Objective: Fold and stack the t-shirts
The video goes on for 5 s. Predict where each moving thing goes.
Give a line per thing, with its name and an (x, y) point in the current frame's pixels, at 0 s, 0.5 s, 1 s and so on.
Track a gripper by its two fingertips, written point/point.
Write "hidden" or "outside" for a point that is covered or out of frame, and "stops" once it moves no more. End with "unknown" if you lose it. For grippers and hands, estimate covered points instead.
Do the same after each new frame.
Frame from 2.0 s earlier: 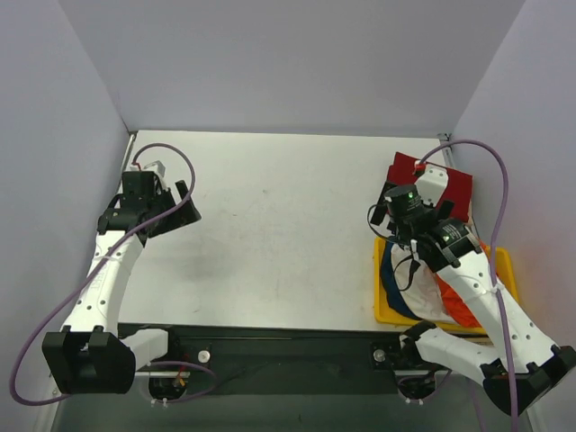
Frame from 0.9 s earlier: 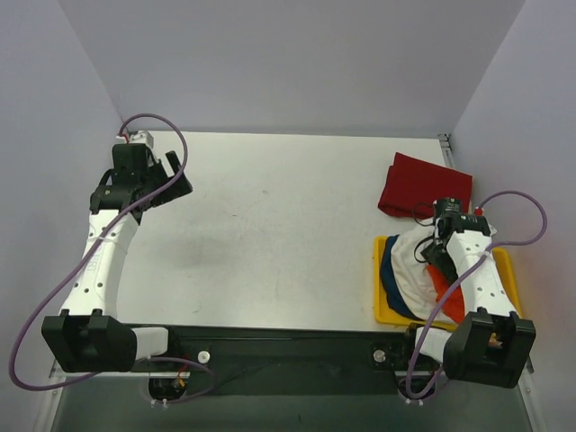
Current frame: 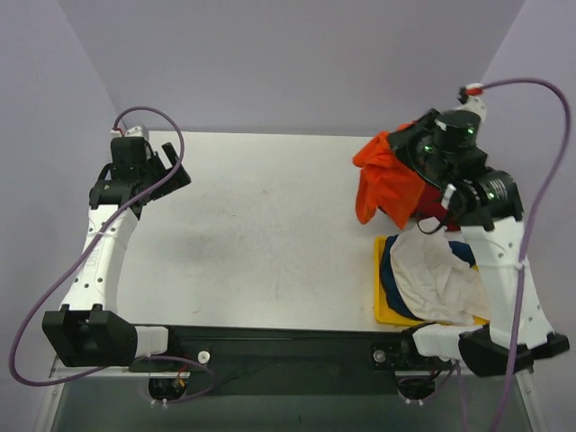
orange t-shirt: (392, 176) (225, 201) (224, 201) (222, 202) (221, 203) (220, 201) (223, 191) (247, 183) (256, 207) stops
robot's left gripper: (160, 189)/(188, 177) (161, 196)/(188, 184) (180, 230)/(199, 220) (193, 248)/(208, 238) (203, 249)/(213, 240) (210, 242)/(210, 242) (156, 196)/(156, 196) (136, 157)/(136, 157) (182, 190)/(191, 180) (184, 219)/(194, 209) (181, 219)/(192, 209)
robot's right gripper: (386, 136)/(389, 138) (303, 152)/(320, 159) (311, 201)/(326, 205) (284, 191)/(298, 194) (269, 199)/(281, 202) (261, 191)/(268, 193) (287, 169)/(289, 170) (332, 141)/(334, 142) (323, 195)/(332, 200) (340, 221)/(350, 225) (339, 222)/(348, 225)

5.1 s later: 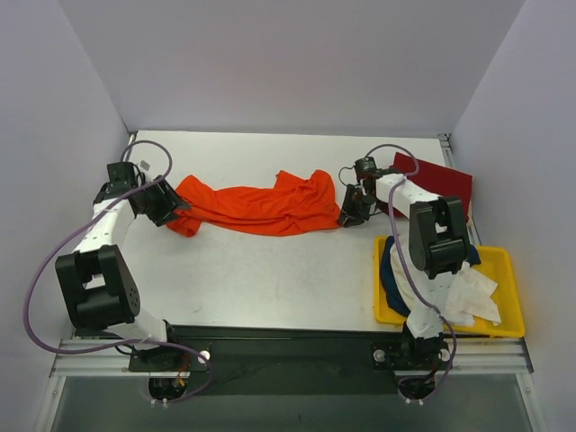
orange t-shirt: (256, 207) (256, 207) (256, 207) (256, 207) (256, 207) (252, 204) (259, 184) (272, 158) (272, 174) (277, 212) (277, 212)
robot's left gripper: (179, 216)/(190, 206) (170, 201)/(182, 193) (174, 201)/(184, 195) (175, 194)/(183, 189) (178, 193)/(183, 189) (179, 178)/(179, 178) (159, 102)/(159, 102) (141, 87)/(141, 87) (159, 125)/(159, 125) (198, 198)/(204, 191) (208, 190)/(215, 185)
robot's right gripper: (340, 223)/(346, 225) (340, 224)/(342, 225) (339, 225)/(341, 226) (338, 225)/(341, 226) (339, 219)/(341, 220) (343, 195)/(345, 196) (355, 134)/(358, 135) (380, 108)/(382, 110) (389, 126)/(392, 127) (351, 184)/(353, 186) (349, 183)/(351, 184)

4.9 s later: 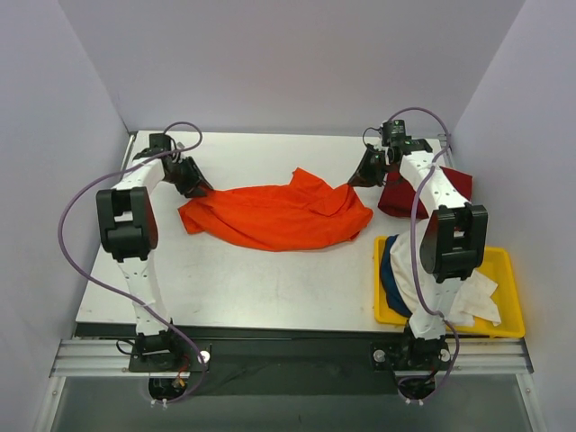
orange t-shirt: (277, 212) (277, 212) (277, 212) (277, 212) (275, 200) (273, 140) (266, 129) (265, 144) (268, 143) (269, 129) (271, 192)
robot's left gripper: (207, 194)/(213, 189) (186, 184)/(194, 180) (188, 198)/(197, 193) (196, 193)/(196, 193) (196, 153)/(196, 153) (165, 82)/(165, 82) (99, 58)/(99, 58) (153, 107)/(153, 107) (149, 99)/(149, 99) (98, 52)/(98, 52) (147, 108)/(148, 107)
robot's right gripper: (349, 183)/(351, 184) (348, 183)/(350, 184) (347, 184)/(349, 185) (348, 185)/(350, 186) (353, 156)/(355, 158) (375, 90)/(377, 91) (439, 48)/(443, 49) (373, 84)/(375, 85) (376, 77)/(378, 78) (442, 37)/(445, 37) (371, 48)/(374, 48)

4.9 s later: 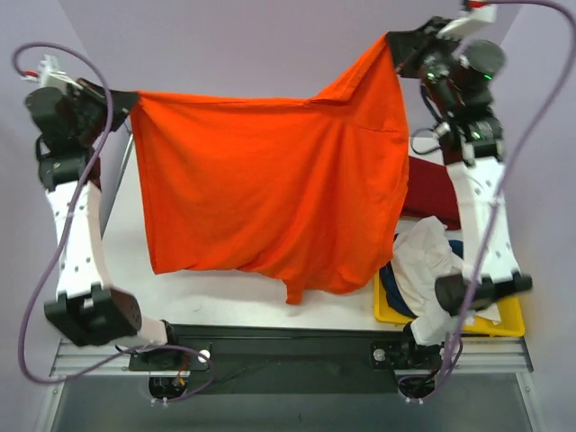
orange t-shirt: (275, 185) (249, 239) (246, 239) (248, 236) (264, 221) (269, 215) stops
robot's left gripper: (137, 96)/(137, 96) (173, 182)/(185, 166) (168, 222)/(186, 205) (173, 240)/(191, 223) (203, 206)/(222, 195) (158, 207)/(181, 191) (156, 262)/(174, 245) (163, 269)/(175, 258) (162, 268)/(172, 258) (162, 259)/(170, 251) (166, 249)/(167, 249)
robot's right gripper: (389, 35)/(392, 36) (332, 167)/(352, 176) (300, 191)/(321, 197) (300, 217)/(320, 225) (324, 205)/(343, 216) (331, 198)/(350, 210) (330, 197)/(349, 209) (333, 197)/(351, 209) (337, 199)/(355, 211) stops

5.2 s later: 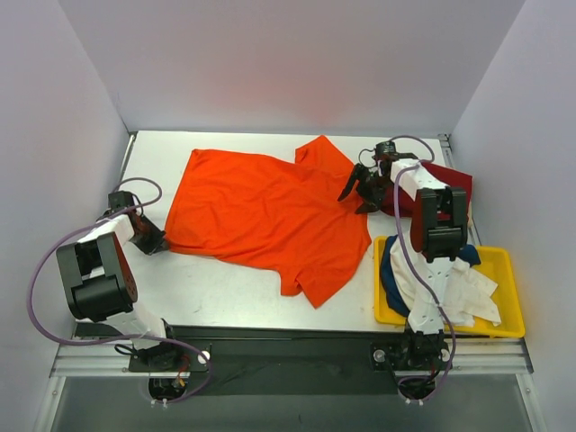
orange t-shirt: (269, 215) (271, 214) (271, 214) (271, 211) (273, 206) (273, 206) (273, 206) (273, 206) (272, 200) (271, 179) (266, 159)
robot's left gripper: (168, 246)/(168, 246) (170, 233)/(170, 233) (172, 228)/(172, 228) (166, 221)/(166, 221) (165, 206)/(165, 206) (172, 207)/(172, 207) (172, 207)/(172, 207) (172, 207)/(172, 207) (171, 206)/(171, 206) (160, 161)/(160, 161) (121, 67)/(121, 67)
robot's right gripper: (340, 200)/(357, 212) (326, 240)/(347, 246) (334, 274)/(353, 279) (343, 247)/(345, 248) (341, 220)/(355, 223) (331, 277)/(346, 277) (319, 281)/(333, 280) (324, 278)/(327, 278) (327, 254)/(330, 254) (342, 186)/(345, 186) (381, 122)/(384, 122)

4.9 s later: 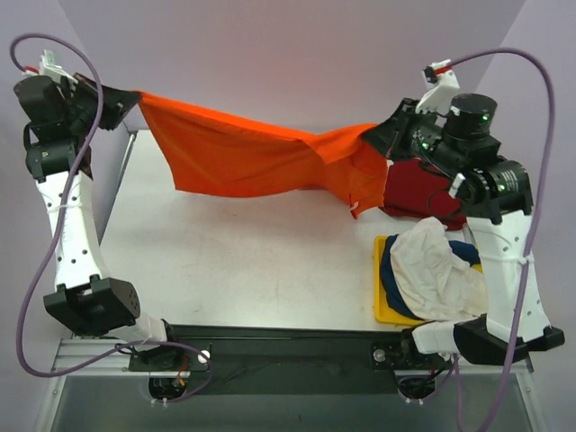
orange t-shirt: (267, 157) (263, 165) (271, 158) (279, 91) (276, 161) (277, 210) (279, 225) (278, 224) (272, 214) (267, 207) (267, 205)
robot's left gripper: (137, 94)/(137, 94) (137, 42)/(137, 42) (178, 67)/(178, 67) (94, 27)/(94, 27) (116, 69)/(116, 69) (179, 172)/(192, 154) (189, 170)/(206, 152) (206, 213)/(223, 196) (204, 197)/(220, 181) (192, 180)/(211, 166) (137, 208)/(160, 191)
robot's right gripper: (365, 134)/(368, 134) (375, 97)/(379, 97) (362, 98)/(365, 99) (412, 55)/(416, 54) (392, 52)/(397, 51) (322, 138)/(348, 144) (324, 166)/(351, 174) (318, 196)/(345, 204) (316, 205)/(343, 213) (312, 194)/(338, 203) (321, 173)/(351, 179)

